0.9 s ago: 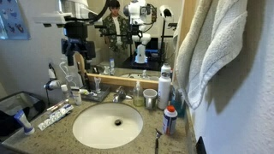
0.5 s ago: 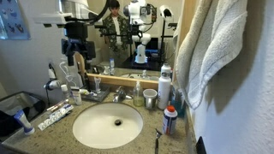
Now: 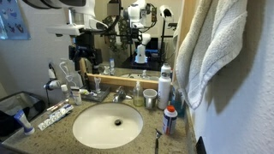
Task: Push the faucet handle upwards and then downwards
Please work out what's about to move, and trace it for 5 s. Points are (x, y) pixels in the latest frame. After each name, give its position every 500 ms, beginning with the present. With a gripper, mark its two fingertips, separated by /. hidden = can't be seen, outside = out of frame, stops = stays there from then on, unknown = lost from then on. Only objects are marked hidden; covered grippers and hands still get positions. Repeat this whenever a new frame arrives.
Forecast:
gripper: (95, 74)/(79, 70) (110, 79)/(94, 77) (118, 85)/(104, 84) (121, 89)/(108, 88) (123, 90)/(111, 90) (125, 90)/(112, 89) (121, 92)/(115, 91) (120, 92)/(117, 92) (120, 91)/(116, 91) (120, 86)/(116, 86) (120, 85)/(116, 85)

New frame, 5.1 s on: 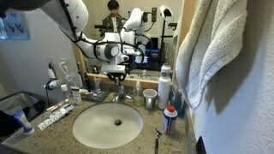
gripper: (120, 85)/(116, 85) (120, 85)/(116, 85) (120, 85)/(116, 85) (120, 86)/(116, 86) (120, 89)/(116, 88) (120, 91)/(116, 91) (120, 91)/(116, 91) (120, 91)/(116, 91) (116, 100)/(106, 99) (113, 88)/(100, 86) (106, 76)/(92, 74)

